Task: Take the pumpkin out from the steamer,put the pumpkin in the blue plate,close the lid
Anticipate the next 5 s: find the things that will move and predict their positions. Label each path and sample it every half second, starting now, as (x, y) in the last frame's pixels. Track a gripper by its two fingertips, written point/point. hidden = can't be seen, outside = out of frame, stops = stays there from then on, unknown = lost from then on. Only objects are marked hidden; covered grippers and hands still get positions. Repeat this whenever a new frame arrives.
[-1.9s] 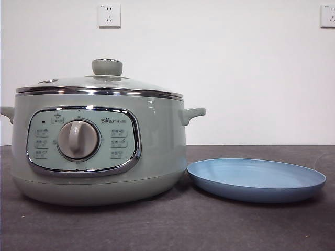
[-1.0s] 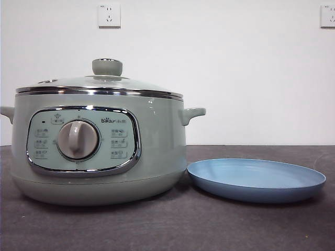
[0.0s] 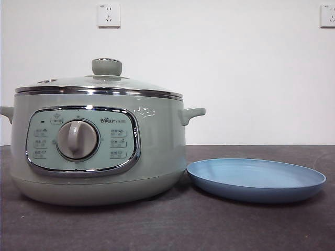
glass steamer lid: (100, 83) (100, 83) (100, 83) (100, 83) (100, 83) (100, 83) (100, 83) (100, 83) (86, 50) hidden (30, 1)
left gripper: outside outside outside (33, 8)/(55, 0) (59, 22)/(87, 0) (82, 53)/(115, 36) (95, 76)/(126, 69) (98, 76)/(120, 74) (83, 39)/(106, 35) outside outside
right gripper: outside outside outside outside outside outside outside outside outside (241, 0)/(262, 20) (187, 0)/(218, 32)

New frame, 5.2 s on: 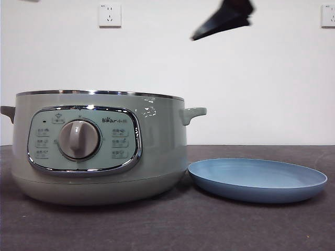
glass steamer lid: (30, 1) (10, 7) (9, 8) (17, 6) (40, 1) hidden hidden hidden hidden (73, 35) (93, 73)
orange toy pumpkin: hidden hidden hidden (138, 78) (255, 28) (288, 68) (260, 130) (261, 167) stops
right gripper: (154, 0)/(192, 39) (84, 62)/(134, 78) (75, 129)/(120, 131) (114, 81)/(156, 76) (231, 28)/(278, 24) (263, 71)/(311, 65) (234, 132)/(280, 129) (234, 171)/(280, 166) (231, 151)/(285, 149) (239, 70)/(292, 79) (256, 17)/(310, 33)

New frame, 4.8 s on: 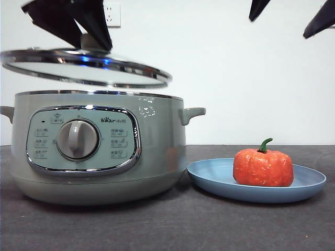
glass steamer lid: (87, 66) (99, 82) stops
left gripper: (86, 51)/(110, 50) (98, 75)/(121, 73) (81, 43)/(107, 35) (69, 18)/(96, 6) outside outside outside outside outside outside outside
right gripper: (252, 21)/(305, 37) (261, 13)/(315, 29) (264, 12)/(318, 28) (266, 11)/(320, 28) outside outside outside outside outside outside outside

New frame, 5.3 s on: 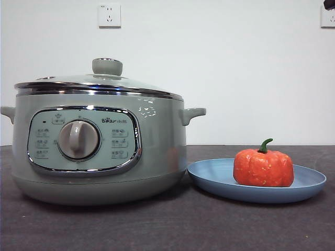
right gripper: (275, 0)/(327, 8) (278, 0)/(330, 15) outside outside outside outside outside outside outside outside outside

